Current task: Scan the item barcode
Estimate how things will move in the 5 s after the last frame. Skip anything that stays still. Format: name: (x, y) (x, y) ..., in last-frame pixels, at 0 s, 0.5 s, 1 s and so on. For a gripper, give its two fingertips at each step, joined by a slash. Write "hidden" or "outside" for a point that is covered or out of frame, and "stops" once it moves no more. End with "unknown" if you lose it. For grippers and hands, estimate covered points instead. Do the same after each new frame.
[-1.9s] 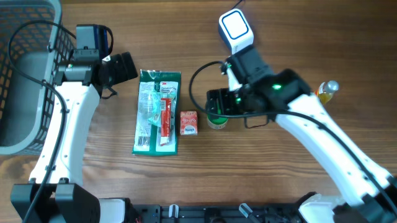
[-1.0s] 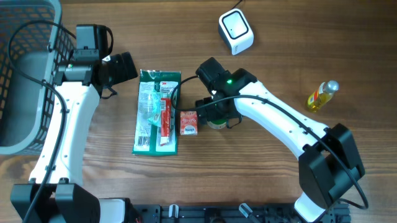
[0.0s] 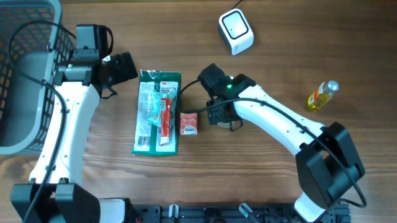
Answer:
robot's right gripper: (216, 116)/(237, 112) (213, 115)/(243, 111) (215, 113)/(245, 110) (219, 119)/(245, 115) (217, 119)/(246, 114) (217, 118)/(245, 114) stops

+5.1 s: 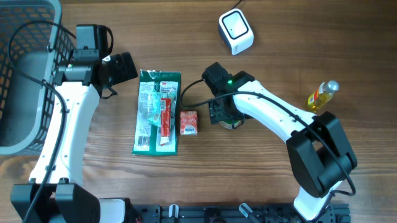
jar with green lid: (230, 115) (229, 115) (228, 116) (228, 116) (229, 116) (222, 125) (212, 138) (209, 141) stops
robot's right gripper: (218, 117)/(242, 114) (218, 118)/(240, 114) (217, 118)/(238, 115) (217, 120)/(238, 117) (219, 121)/(238, 118) (211, 124)/(230, 124) (202, 138)/(220, 143) (195, 140)/(213, 149) stops

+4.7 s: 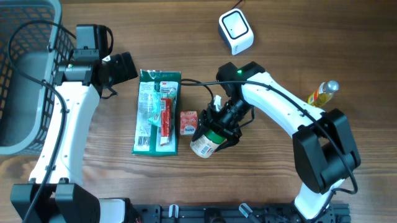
jar with green lid: (207, 142) (207, 143) (208, 143) (209, 139) (206, 128) (206, 105) (218, 67) (221, 31) (221, 16) (223, 12) (225, 9)
robot's right gripper: (194, 140)/(212, 150) (195, 141)/(213, 151) (194, 141)/(212, 151) (199, 138)/(217, 145) (194, 126)/(212, 131) (189, 102)/(204, 106) (209, 64)/(225, 65) (213, 28)/(231, 22) (211, 16)/(229, 11) (216, 11)/(234, 6) (218, 14)/(236, 6)

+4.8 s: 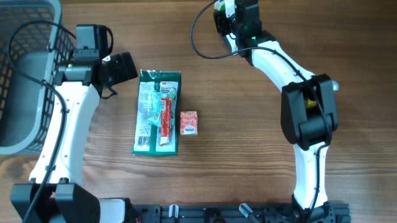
jar with green lid: (225, 9) (227, 10) (229, 10) (251, 9) (273, 77) (269, 100) (269, 112) (269, 112) (269, 112) (280, 115) (291, 117)
robot's right gripper: (217, 12)/(235, 4) (219, 13)/(237, 5) (223, 16)/(241, 8) (247, 16)/(269, 8) (260, 88)/(281, 84) (256, 113)/(276, 110) (251, 112)/(278, 109) (252, 103)/(281, 99) (226, 88)/(240, 88) (244, 114)/(250, 114) (272, 117)/(280, 117)

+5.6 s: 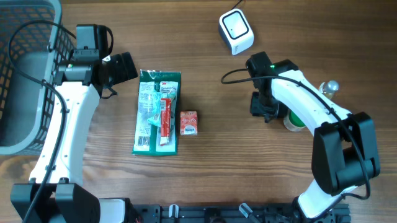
small red tissue pack: (189, 123) (189, 123) (189, 123) (189, 123) (189, 123) (189, 123) (192, 124) (201, 121) (212, 117) (218, 115) (218, 115)
robot's right gripper: (260, 114)/(273, 116) (222, 112)/(233, 113) (178, 120)/(197, 118) (182, 119)/(194, 118) (187, 121)/(196, 121) (189, 123)/(197, 123) (194, 125)/(195, 125) (219, 115)/(222, 115) (212, 111)/(223, 111) (207, 113)/(213, 112) (210, 110)/(216, 109)

